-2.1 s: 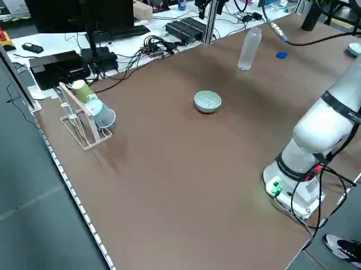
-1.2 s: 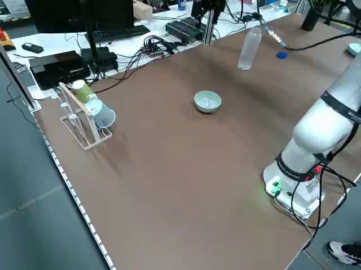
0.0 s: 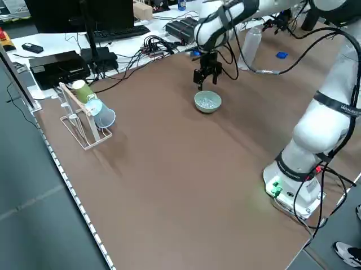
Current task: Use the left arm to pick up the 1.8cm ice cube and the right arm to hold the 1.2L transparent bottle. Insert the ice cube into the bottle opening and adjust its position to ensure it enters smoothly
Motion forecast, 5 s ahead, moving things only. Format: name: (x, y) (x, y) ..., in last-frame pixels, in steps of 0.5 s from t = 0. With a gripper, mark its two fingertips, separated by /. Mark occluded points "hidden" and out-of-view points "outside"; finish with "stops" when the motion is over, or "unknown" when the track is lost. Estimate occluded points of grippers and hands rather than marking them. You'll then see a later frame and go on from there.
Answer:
clear ice cube: (208, 102) (208, 102) (208, 102) (208, 102) (207, 102) (207, 100) (207, 99) (212, 82) (217, 65) (228, 47) (243, 29)
left gripper: (200, 90)/(215, 84) (203, 100)/(217, 94) (202, 102)/(217, 97) (201, 104)/(216, 99) (201, 105)/(215, 100) (202, 104)/(213, 99) (203, 102)/(210, 98) (208, 85)/(216, 81) (214, 67)/(221, 64) (225, 49)/(232, 46) (240, 31)/(246, 28)
right gripper: (263, 31)/(275, 34) (257, 40)/(267, 47) (254, 44)/(264, 50) (251, 47)/(262, 54) (250, 49)/(260, 56) (249, 49)/(258, 56) stops

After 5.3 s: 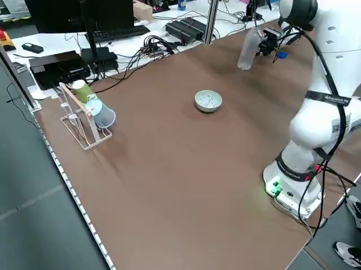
clear ice cube: (252, 19) (253, 23) (254, 27) (255, 27) (255, 27) (253, 34) (244, 64) stops
left gripper: (249, 20)/(254, 17) (251, 24)/(256, 22) (253, 28)/(257, 25) (254, 28)/(257, 25) (254, 28)/(257, 25) (252, 26)/(257, 22) (243, 16)/(252, 10) (229, 17)/(241, 11) (215, 18)/(230, 13) (201, 19)/(219, 15) (196, 13)/(214, 9)

